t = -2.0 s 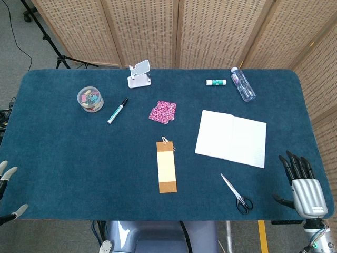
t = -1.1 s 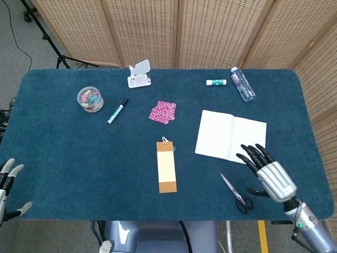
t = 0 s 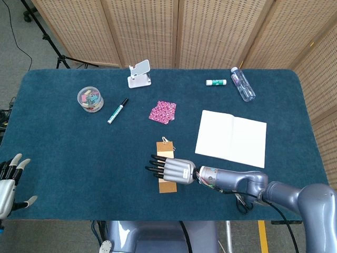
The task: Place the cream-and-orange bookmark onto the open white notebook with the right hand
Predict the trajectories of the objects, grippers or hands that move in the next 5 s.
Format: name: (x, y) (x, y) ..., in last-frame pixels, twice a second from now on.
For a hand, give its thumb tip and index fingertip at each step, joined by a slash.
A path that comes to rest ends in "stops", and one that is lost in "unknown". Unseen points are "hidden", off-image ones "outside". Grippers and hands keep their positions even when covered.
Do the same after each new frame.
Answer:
cream-and-orange bookmark: (166, 167) (166, 167) (166, 167) (164, 165) (173, 141) (203, 110) (239, 113) (245, 128) (242, 136) (241, 138) (240, 140)
left robot hand: (37, 196)/(30, 159) (35, 197)/(28, 159) (35, 197)/(27, 160) (35, 198)/(28, 160) (36, 199)/(29, 161) (38, 199)/(33, 162) (41, 199)/(37, 161) (43, 199)/(39, 162) stops
right robot hand: (160, 176)/(153, 174) (157, 174)/(148, 174) (160, 174)/(151, 176) (158, 174)/(149, 175) (166, 149)/(157, 149) (194, 117)/(186, 116) (228, 119)/(221, 117) (234, 134)/(227, 132) (231, 142)/(225, 141) stops

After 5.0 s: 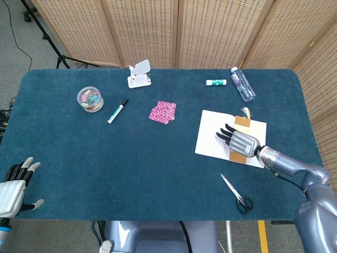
right robot hand: (231, 145)/(225, 143) (230, 140)/(224, 136) (245, 140)/(235, 130) (247, 147)/(234, 137) (244, 148)/(233, 139) (249, 148)/(239, 139) (248, 151)/(238, 142) (246, 151)/(236, 143) (242, 150)/(233, 142) (240, 150)/(229, 142) (238, 147)/(227, 138)

